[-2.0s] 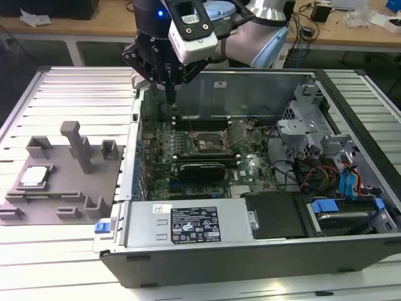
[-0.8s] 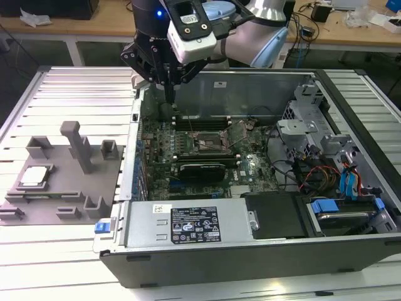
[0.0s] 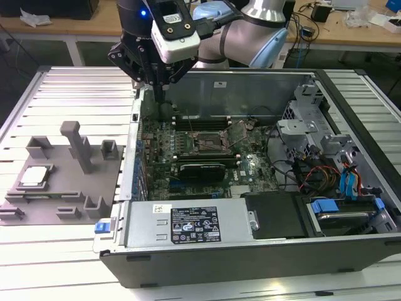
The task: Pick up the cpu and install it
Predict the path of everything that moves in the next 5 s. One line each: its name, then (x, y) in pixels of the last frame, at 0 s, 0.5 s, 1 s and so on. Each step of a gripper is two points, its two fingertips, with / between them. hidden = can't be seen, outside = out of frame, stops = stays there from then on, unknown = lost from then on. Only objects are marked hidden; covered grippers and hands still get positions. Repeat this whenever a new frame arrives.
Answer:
gripper: (160, 101)/(159, 101) (155, 101)/(155, 101) (147, 101)/(146, 101) (140, 101)/(139, 101) (135, 101)/(135, 101) (132, 101)/(132, 101) (127, 101)/(127, 101) (119, 101)/(119, 101) (114, 101)/(113, 101) (107, 101)/(107, 101) (101, 102)/(100, 101)

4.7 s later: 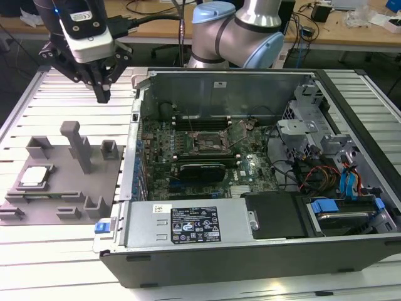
gripper: (105, 102)/(104, 101) (98, 102)/(98, 102) (86, 102)/(85, 102) (76, 103)/(76, 103) (67, 103)/(66, 103) (57, 104)/(57, 104) (46, 104)/(46, 104) (37, 108)/(36, 108) (35, 108)/(35, 108) (31, 111)/(31, 111) (28, 113)/(28, 113)

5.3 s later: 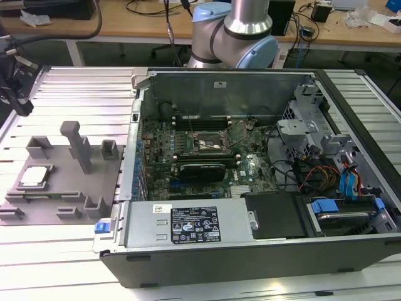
gripper: (27, 114)/(27, 114) (27, 119)/(26, 119) (28, 123)/(27, 123) (29, 128)/(29, 128) (31, 132)/(30, 132) (31, 132)/(30, 132) (31, 132)/(30, 132) (31, 134)/(31, 134) (31, 135)/(31, 135) (31, 136)/(31, 136) (32, 138)/(32, 138)

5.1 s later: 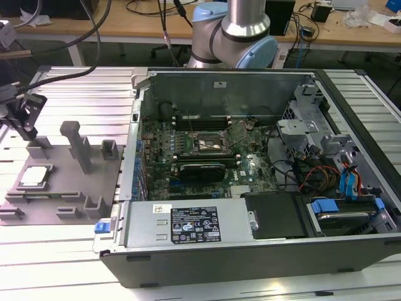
gripper: (32, 139)/(32, 139) (31, 142)/(31, 142) (29, 144)/(28, 144) (26, 146)/(26, 146) (25, 149)/(25, 149) (25, 154)/(24, 154) (25, 160)/(25, 159) (27, 164)/(27, 164) (29, 167)/(29, 167) (31, 171)/(30, 171) (32, 174)/(32, 174)

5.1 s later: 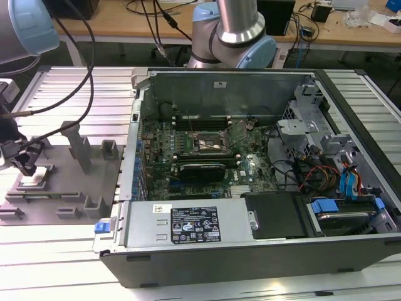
gripper: (32, 174)/(32, 174) (32, 174)/(32, 174) (38, 174)/(25, 173) (43, 173)/(19, 173) (44, 174)/(18, 173) (46, 176)/(20, 176) (47, 177)/(21, 177) (48, 177)/(22, 177) stops

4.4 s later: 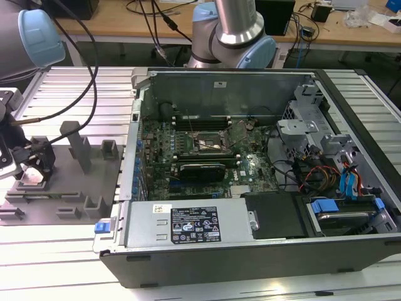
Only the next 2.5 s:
gripper: (49, 177)/(23, 177) (47, 177)/(25, 178) (47, 177)/(26, 178) (47, 177)/(26, 177) (45, 174)/(23, 175) (43, 171)/(21, 171)

